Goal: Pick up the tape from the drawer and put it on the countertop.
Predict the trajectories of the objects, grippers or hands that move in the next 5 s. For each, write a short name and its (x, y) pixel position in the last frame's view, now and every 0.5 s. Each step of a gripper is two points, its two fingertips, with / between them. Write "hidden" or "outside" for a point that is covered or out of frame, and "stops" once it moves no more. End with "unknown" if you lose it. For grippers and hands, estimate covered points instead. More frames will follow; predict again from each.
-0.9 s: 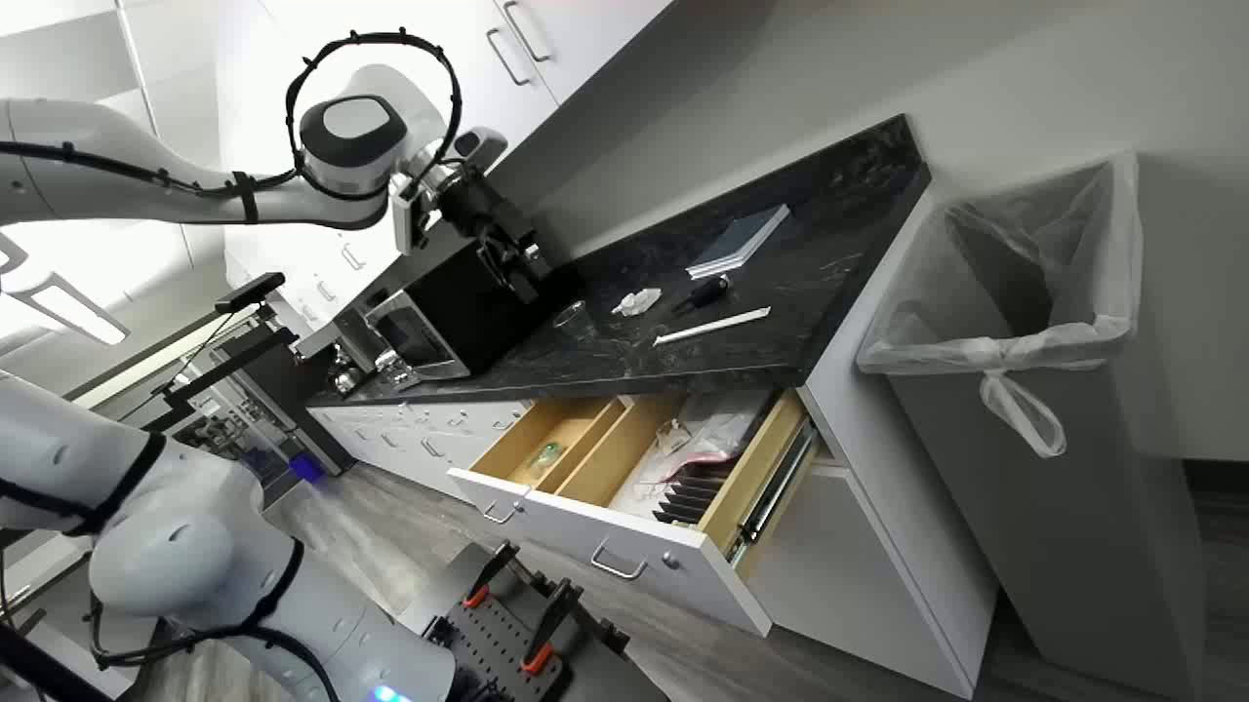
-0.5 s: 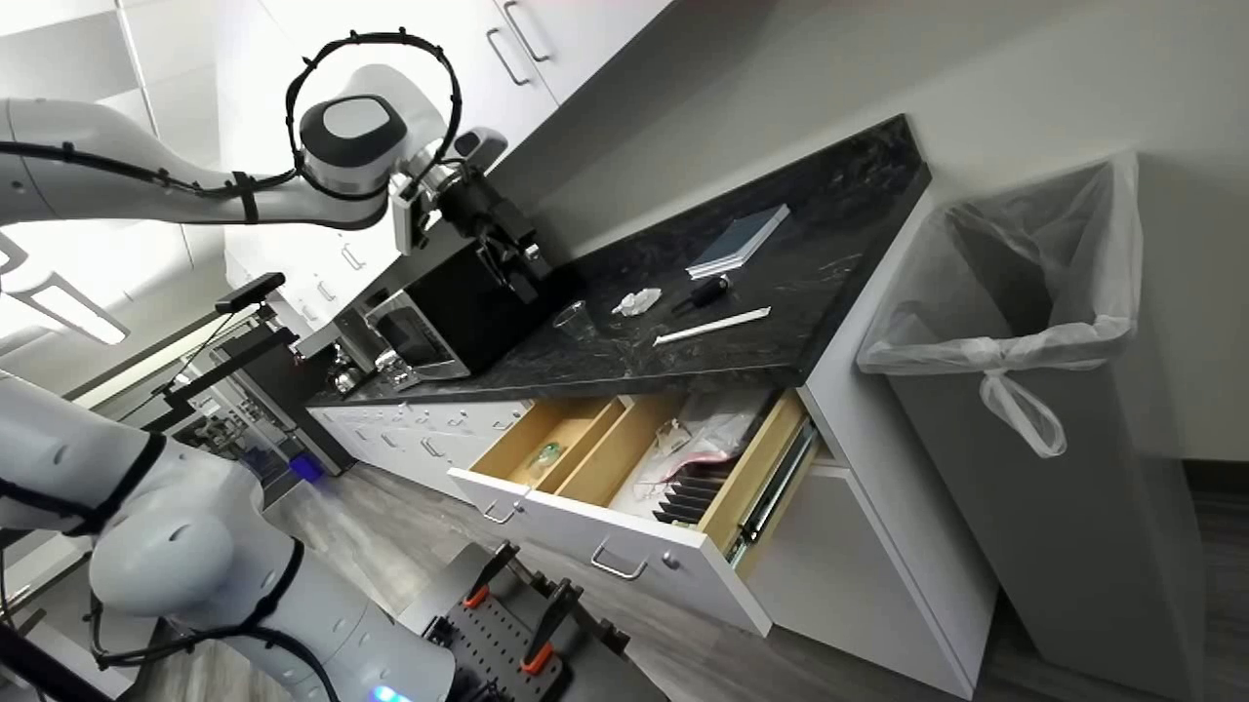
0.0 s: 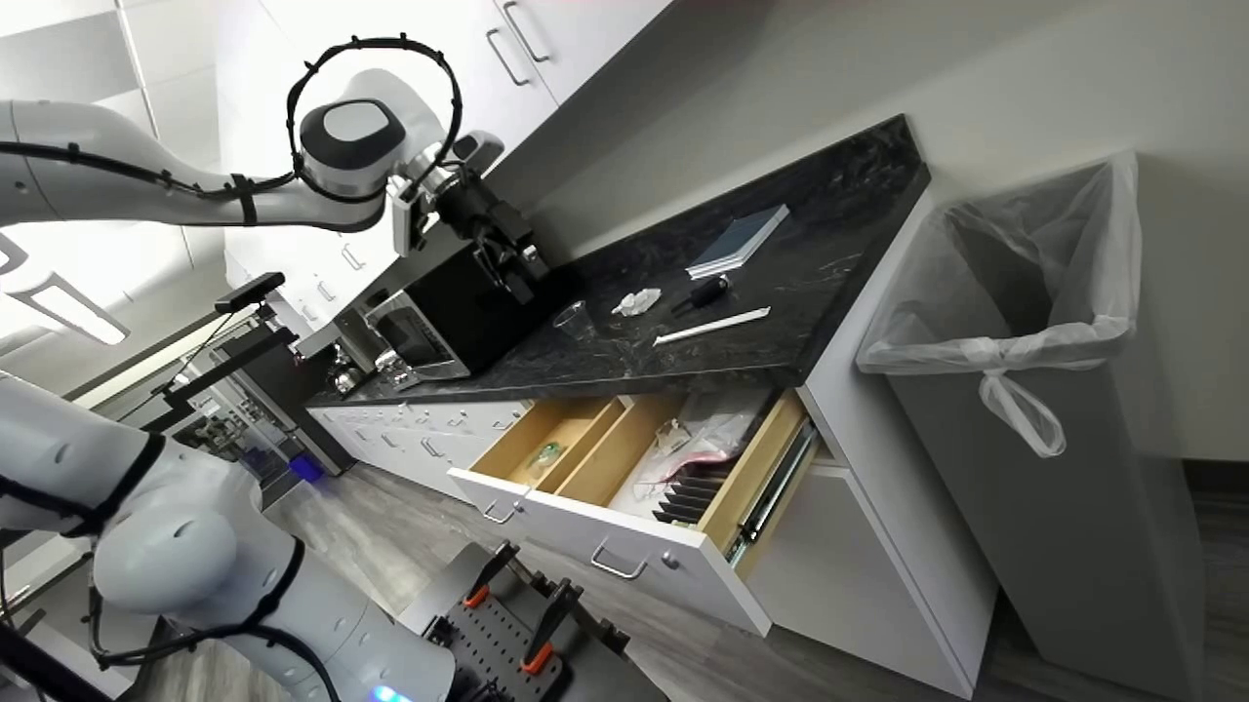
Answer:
gripper: (546, 276)/(530, 299) (482, 309)/(469, 328) (455, 330)/(443, 349) (470, 356)/(452, 368) (487, 420)/(464, 421) (517, 439)/(493, 441) (534, 440)/(511, 442) (544, 441)/(524, 443) (549, 446)/(529, 448) stops

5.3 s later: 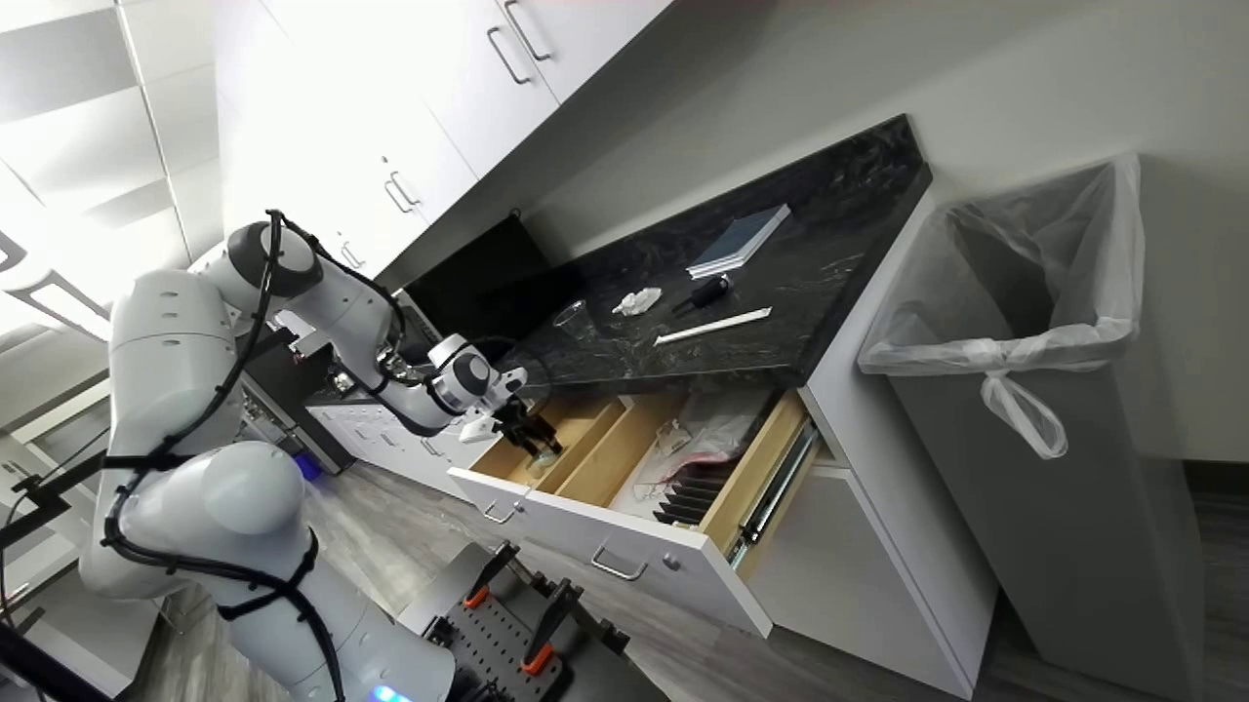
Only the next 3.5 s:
clear and green tape dispenser: (546, 458) (540, 455) (523, 432) (505, 399) (503, 380) (515, 373) (528, 366) (539, 359)
gripper: (559, 450)/(538, 454) (560, 451)/(542, 455) (539, 426)/(521, 428) (514, 381)/(496, 382) (519, 373)/(501, 374) (535, 362)/(518, 361) (546, 351)/(530, 350) (541, 344)/(525, 342)

